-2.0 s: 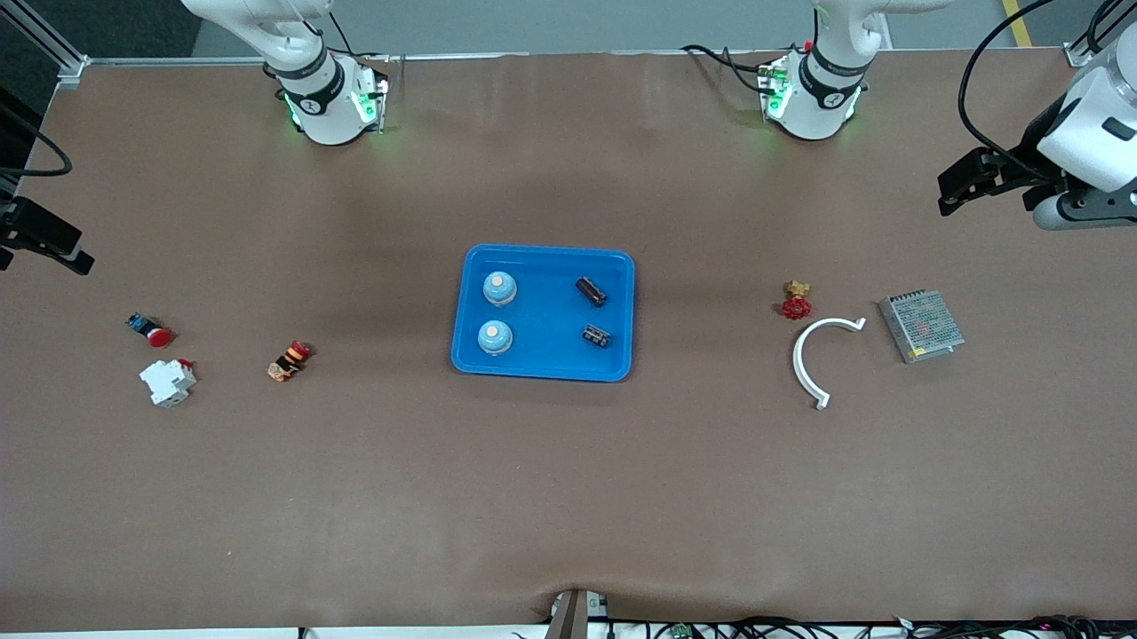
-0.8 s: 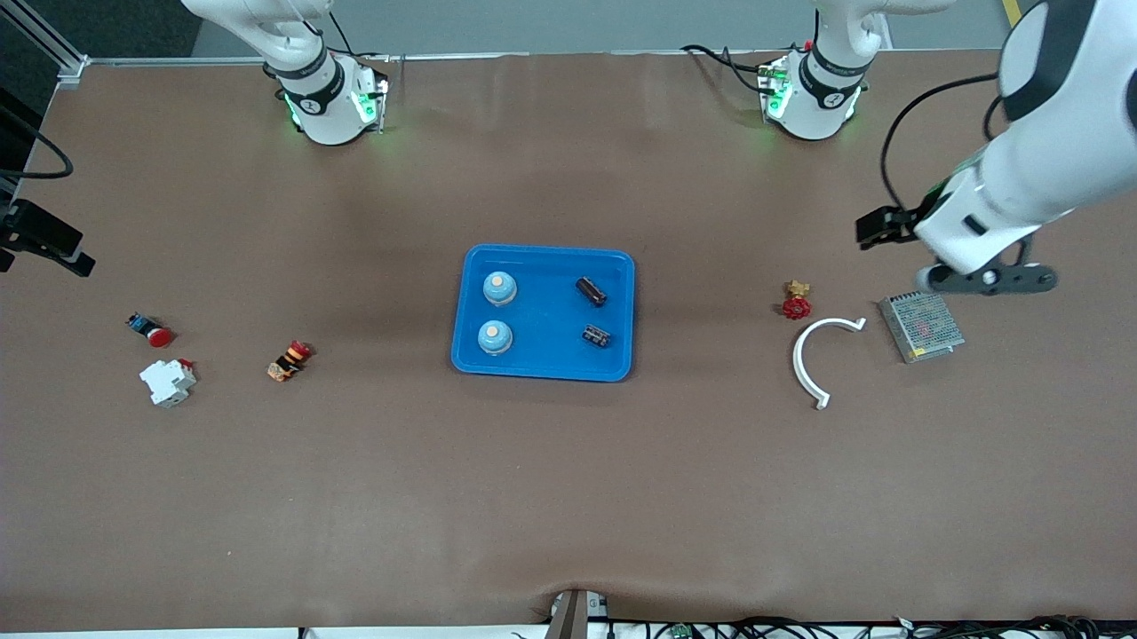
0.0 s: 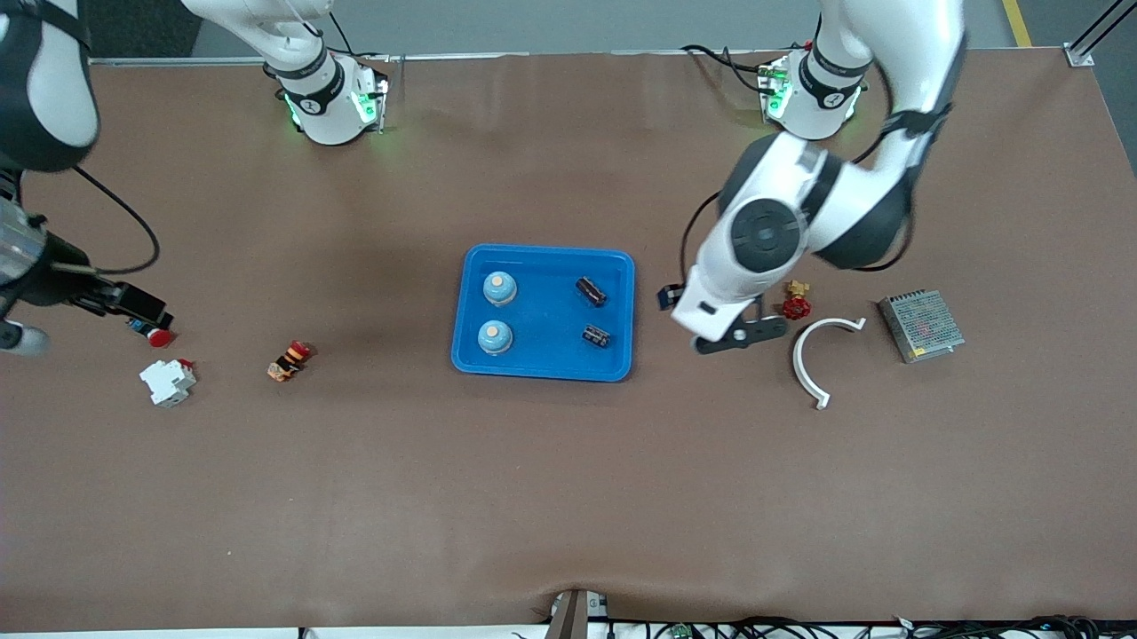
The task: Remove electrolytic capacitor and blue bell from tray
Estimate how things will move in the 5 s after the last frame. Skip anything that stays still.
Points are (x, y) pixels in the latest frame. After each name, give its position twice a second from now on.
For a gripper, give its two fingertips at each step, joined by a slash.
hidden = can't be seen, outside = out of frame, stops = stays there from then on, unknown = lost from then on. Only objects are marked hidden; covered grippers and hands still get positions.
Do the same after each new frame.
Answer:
blue bell: (499, 288) (499, 288) (499, 288) (499, 288) (499, 288) (499, 288) (483, 297) (459, 313) (429, 329) (353, 353) (332, 360)
short black electrolytic capacitor: (597, 335) (597, 335) hidden hidden hidden hidden hidden hidden hidden hidden (762, 382)
robot's left gripper: (674, 304)/(727, 291) (595, 335)/(635, 310) (574, 342)/(605, 314) (581, 345)/(599, 328) (587, 348)/(599, 337) (677, 361)/(691, 349) (764, 380)/(778, 369) (753, 384)/(766, 374) (748, 392)/(771, 374) (713, 384)/(750, 353) (615, 330)/(650, 297)
robot's right gripper: (111, 313)/(168, 325) (270, 320)/(318, 336) (422, 294)/(467, 307) (467, 292)/(509, 305) (477, 287)/(519, 299) (481, 284)/(523, 294) (493, 282)/(522, 289) (488, 287)/(519, 293) (411, 327)/(445, 328) (331, 351)/(365, 348) (317, 355)/(350, 350)

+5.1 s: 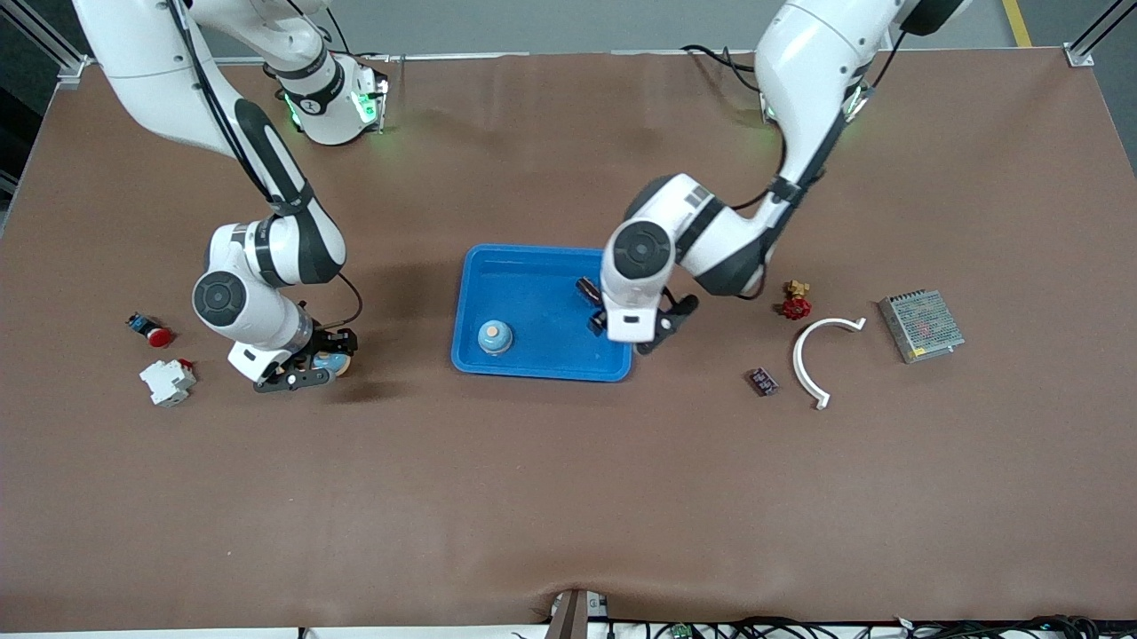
blue bell: (496, 337) (496, 337) (496, 337) (496, 337) (496, 337) (496, 337) (496, 337) (496, 337) (494, 339) (461, 359) (439, 383)
dark brown electrolytic capacitor: (592, 291) hidden hidden hidden hidden hidden hidden (851, 362) stops
robot's left gripper: (603, 323)/(637, 290) (576, 310)/(606, 282) (577, 300)/(597, 283) (582, 298)/(592, 288) (608, 312)/(619, 301) (703, 337)/(716, 326) (802, 363)/(816, 355) (848, 364)/(862, 356) (849, 366)/(862, 359) (840, 375)/(866, 361) (845, 392)/(890, 368)
robot's right gripper: (315, 357)/(347, 352) (305, 359)/(345, 353) (326, 348)/(374, 350) (429, 326)/(473, 337) (459, 318)/(502, 329) (468, 325)/(510, 338) (472, 327)/(513, 340) (479, 332)/(512, 341) (479, 331)/(509, 340) (453, 347)/(485, 356) (401, 378)/(433, 386)

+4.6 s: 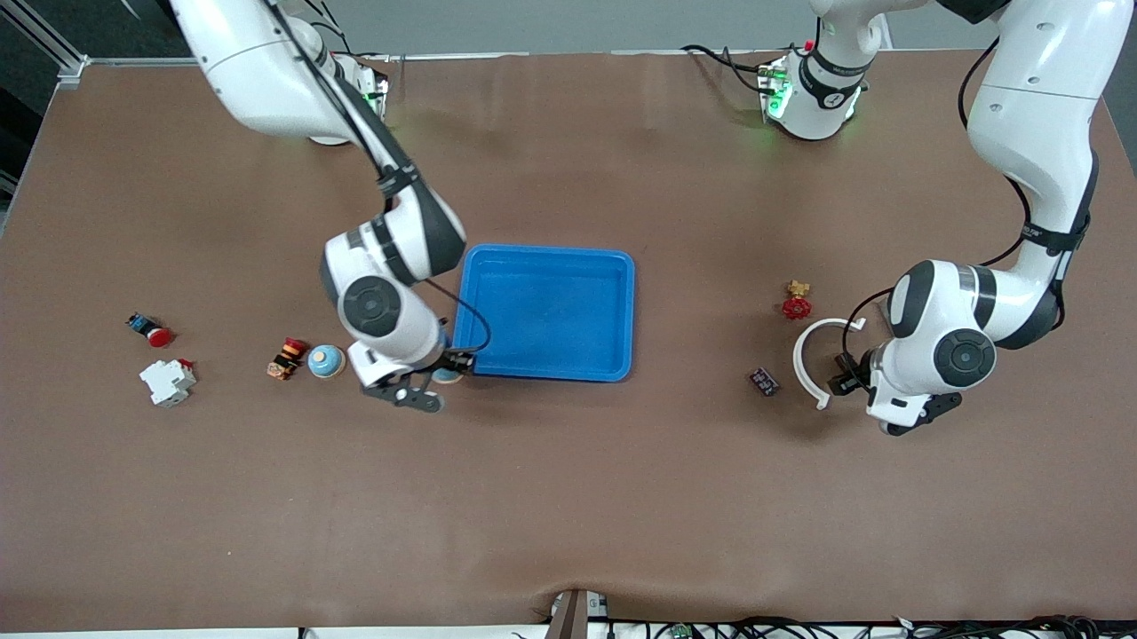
blue bell: (446, 367) (436, 389) (426, 411) (419, 427) stops
robot's left gripper: (839, 382)/(874, 363) (851, 392)/(899, 368) (879, 390)/(935, 369) (887, 362)/(952, 344) (900, 324)/(968, 306) (887, 301)/(957, 285) (879, 253)/(950, 240) (884, 224)/(955, 213) (892, 208)/(964, 200) (879, 205)/(951, 198) (877, 204)/(948, 197)
robot's right gripper: (428, 362)/(460, 370) (404, 384)/(436, 393) (408, 405)/(438, 414) (404, 425)/(433, 434) (394, 428)/(433, 440) (386, 424)/(431, 436) (337, 424)/(386, 432) (278, 431)/(329, 433) (178, 418)/(234, 422) (90, 346)/(154, 352) (64, 289)/(131, 296)

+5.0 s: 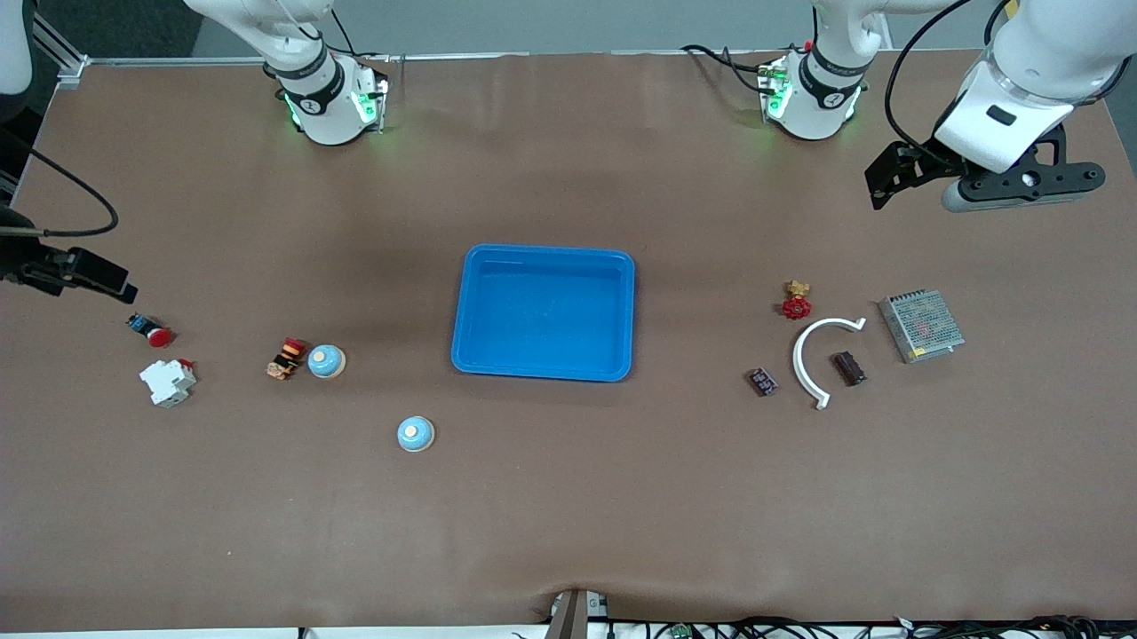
robot's left gripper: (877, 204)/(948, 197) (879, 203)/(951, 196) (884, 199)/(957, 192) (899, 200)/(971, 190) (899, 200)/(971, 190) (899, 200)/(971, 190) (897, 200)/(969, 190) (896, 200)/(968, 190) stops
robot's right gripper: (64, 289)/(131, 296) (46, 264)/(115, 271) (37, 258)/(107, 266) (28, 252)/(99, 260) (4, 230)/(79, 239) (6, 231)/(82, 238) outside/(73, 236) outside/(62, 234) stops

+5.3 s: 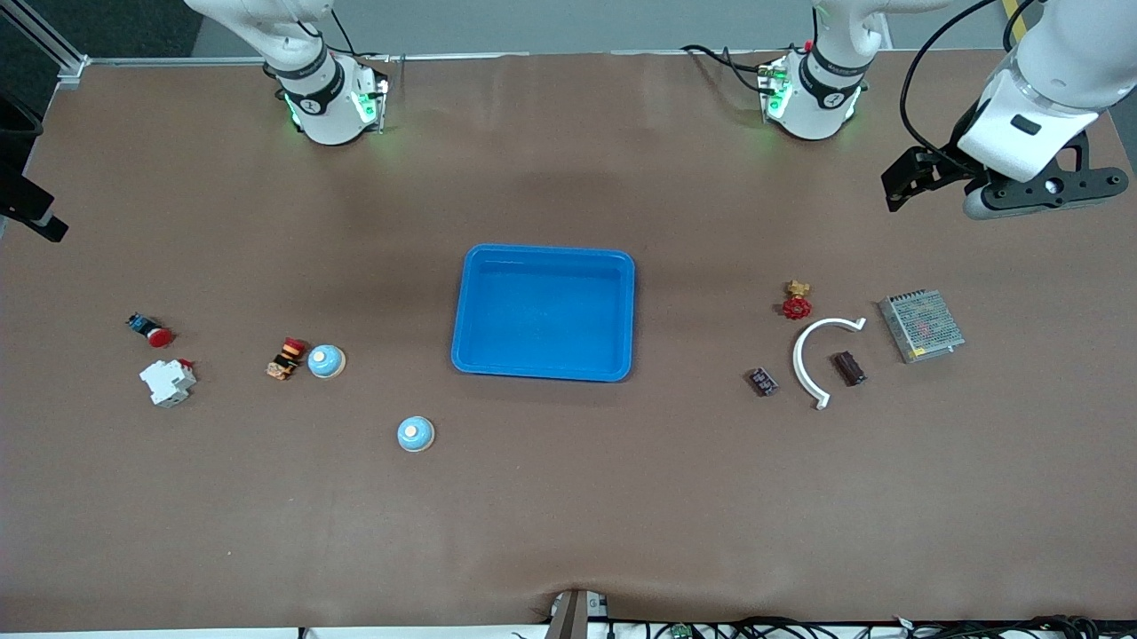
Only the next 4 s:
robot's left gripper: (892, 206)/(963, 197) (894, 207)/(965, 197) (897, 207)/(968, 197) (902, 207)/(974, 197) (933, 223)/(1006, 211) (933, 222)/(1008, 214) (934, 229)/(1009, 223) (945, 228)/(1022, 227) (946, 228)/(1023, 227)

